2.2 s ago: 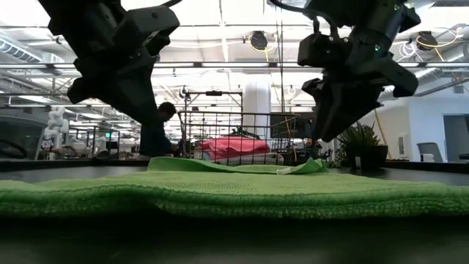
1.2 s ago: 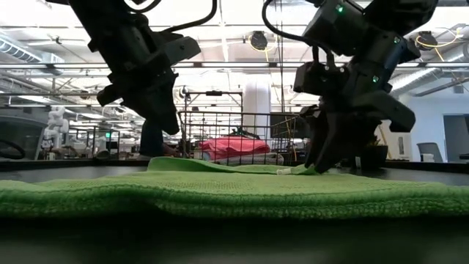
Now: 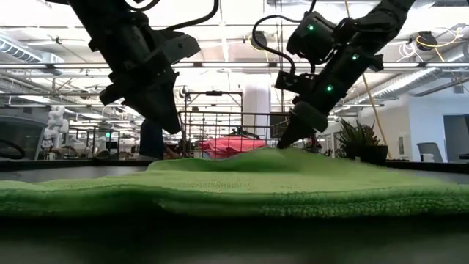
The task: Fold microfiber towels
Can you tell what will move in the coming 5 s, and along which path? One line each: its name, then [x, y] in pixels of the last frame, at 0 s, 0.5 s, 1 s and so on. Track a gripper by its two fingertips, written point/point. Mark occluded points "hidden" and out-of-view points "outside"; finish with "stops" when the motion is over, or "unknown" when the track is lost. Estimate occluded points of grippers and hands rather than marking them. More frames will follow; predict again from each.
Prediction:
green microfiber towel: [242, 187] [235, 186] [232, 186] [232, 186] [232, 187] [236, 193] stops
left gripper: [171, 134]/[179, 132] [175, 135]/[182, 133] [180, 141]/[185, 139] [176, 144]/[181, 142] [155, 144]/[163, 142] [108, 152]/[116, 150] [111, 121]/[116, 120] [154, 114]/[159, 113] [161, 117]/[170, 116] [160, 123]/[167, 121] [158, 132]/[163, 131]
right gripper: [281, 149]/[278, 147] [291, 157]/[288, 155] [288, 120]/[286, 118] [326, 116]/[323, 113] [364, 161]/[353, 158] [377, 185]/[362, 185] [356, 108]/[288, 86] [347, 110]/[289, 117] [302, 132]/[296, 128] [303, 116]/[299, 113] [300, 111]/[297, 108]

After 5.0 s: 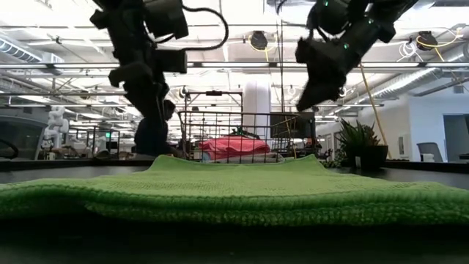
green microfiber towel: [237, 193] [237, 193] [237, 193] [237, 193] [237, 193] [237, 193] [238, 190] [238, 188] [239, 186] [239, 179] [239, 172]
left gripper: [158, 132]/[163, 131] [155, 154]/[160, 150] [160, 157]/[163, 153] [160, 158]/[163, 155] [154, 166]/[157, 161] [158, 165]/[162, 163] [163, 160]/[166, 158] [167, 155]/[171, 153] [171, 150]/[175, 148] [149, 136]/[154, 134] [127, 122]/[133, 120]
right gripper: [300, 111]/[297, 108] [309, 137]/[306, 133] [315, 155]/[311, 150] [314, 155]/[310, 151] [311, 160]/[308, 156] [309, 161]/[306, 158] [312, 159]/[309, 156] [315, 157]/[311, 155] [317, 155]/[314, 153] [339, 140]/[334, 138] [361, 125]/[355, 122]

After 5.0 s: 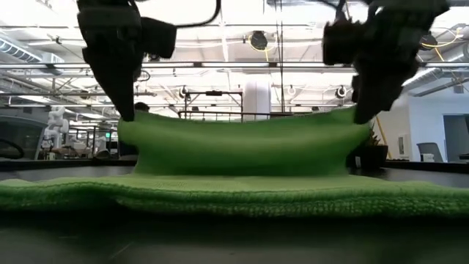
green microfiber towel: [239, 172] [239, 167] [239, 167] [240, 169] [240, 171] [239, 187] [239, 194] [239, 194] [239, 194] [237, 193] [234, 189]
left gripper: [127, 122]/[133, 120] [71, 119]/[80, 117] outside outside outside outside outside outside [122, 160]/[130, 157] [128, 171]/[136, 168] [135, 164]/[143, 162]
right gripper: [361, 125]/[355, 122] [383, 118]/[375, 115] outside outside outside outside outside outside [383, 161]/[377, 158] [388, 180]/[377, 179] [353, 177]/[345, 175]

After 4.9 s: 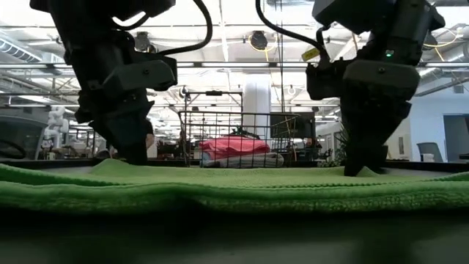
green microfiber towel: [234, 189] [232, 188] [229, 186] [229, 186] [238, 183] [249, 180] [254, 176] stops
left gripper: [136, 168]/[145, 166] [128, 148]/[135, 145] [120, 127]/[126, 125] [88, 145]/[96, 143] [101, 160]/[109, 157] [127, 171]/[134, 168] [142, 173]/[149, 170] [138, 146]/[145, 144] [122, 148]/[130, 146] [117, 156]/[125, 154] [120, 153]/[129, 150]
right gripper: [353, 177]/[345, 175] [354, 177]/[345, 175] [354, 177]/[345, 175] [355, 177]/[346, 175] [349, 175]/[340, 173] [341, 173]/[332, 170] [332, 167]/[326, 165] [337, 128]/[332, 125] [362, 148]/[356, 144] [384, 160]/[379, 158] [370, 146]/[364, 144]

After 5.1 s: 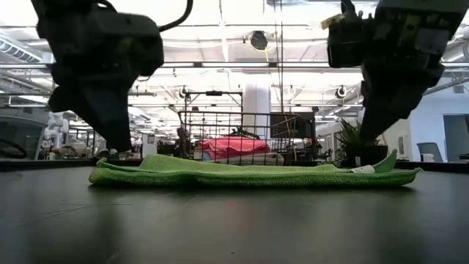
left gripper: [121, 153]/[130, 150] [109, 152]/[117, 149] [103, 170]/[113, 168] [98, 179]/[109, 177] [97, 140]/[106, 136] [91, 147]/[100, 144] [84, 145]/[100, 143] [83, 144]/[103, 142] [91, 144]/[111, 141] [86, 168]/[106, 159] [81, 191]/[100, 177]
right gripper: [366, 143]/[360, 140] [389, 163]/[381, 160] [409, 172]/[400, 170] [405, 165]/[396, 162] [386, 126]/[377, 122] [398, 130]/[389, 126] [433, 137]/[418, 138] [447, 149]/[422, 153] [429, 171]/[392, 172] [421, 178]/[387, 174] [413, 185]/[381, 175]

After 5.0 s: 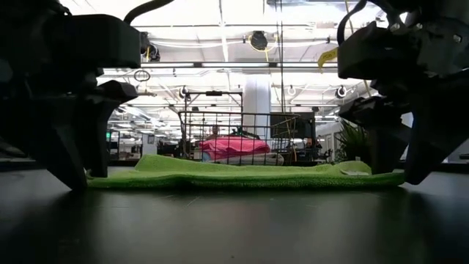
green microfiber towel: [245, 175] [243, 175] [243, 169] [246, 158] [244, 153] [243, 157] [241, 158] [237, 167] stops
left gripper: [81, 191]/[100, 177] [83, 190]/[95, 181] [93, 171]/[101, 166] [115, 142]/[122, 139] [138, 137]/[144, 136] [146, 142]/[151, 140] [151, 142]/[155, 141] [152, 142]/[158, 139] [155, 138]/[163, 136] [158, 152]/[163, 150] [140, 170]/[149, 166]
right gripper: [413, 185]/[381, 175] [407, 185]/[391, 178] [396, 162]/[389, 157] [374, 130]/[368, 126] [347, 136]/[341, 134] [344, 145]/[339, 142] [338, 145]/[333, 143] [345, 148]/[339, 145] [317, 131]/[311, 126] [324, 140]/[319, 137] [318, 157]/[312, 153]

